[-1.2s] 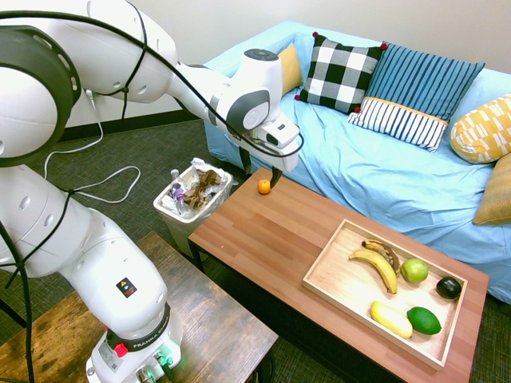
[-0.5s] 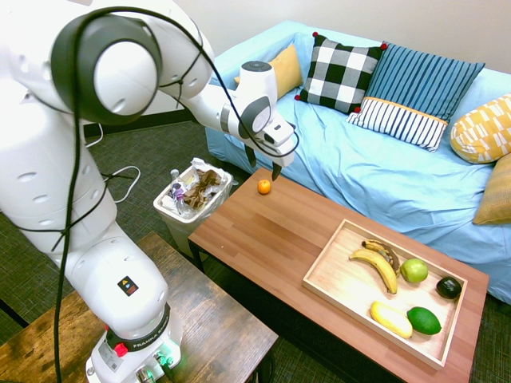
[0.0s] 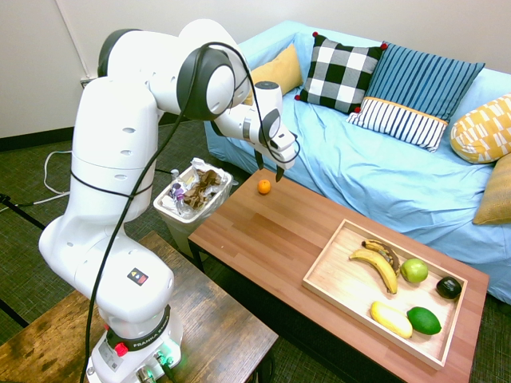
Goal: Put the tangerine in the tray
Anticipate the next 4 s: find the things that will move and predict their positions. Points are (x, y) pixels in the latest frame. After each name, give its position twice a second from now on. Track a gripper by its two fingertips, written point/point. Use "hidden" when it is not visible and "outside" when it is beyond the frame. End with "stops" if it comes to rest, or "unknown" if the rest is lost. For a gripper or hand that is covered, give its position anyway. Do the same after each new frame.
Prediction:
orange tangerine: (264, 187) (264, 187) (264, 187) (267, 183) (270, 179) (318, 175) (356, 201) (361, 239) (350, 263)
gripper: (279, 180)/(264, 168) (278, 188)/(265, 177) (276, 192)/(263, 181) (273, 191)/(263, 183) (275, 183)/(269, 178) (318, 171)/(312, 165) (367, 208)/(361, 199) (369, 246)/(363, 236) (355, 270)/(350, 261)

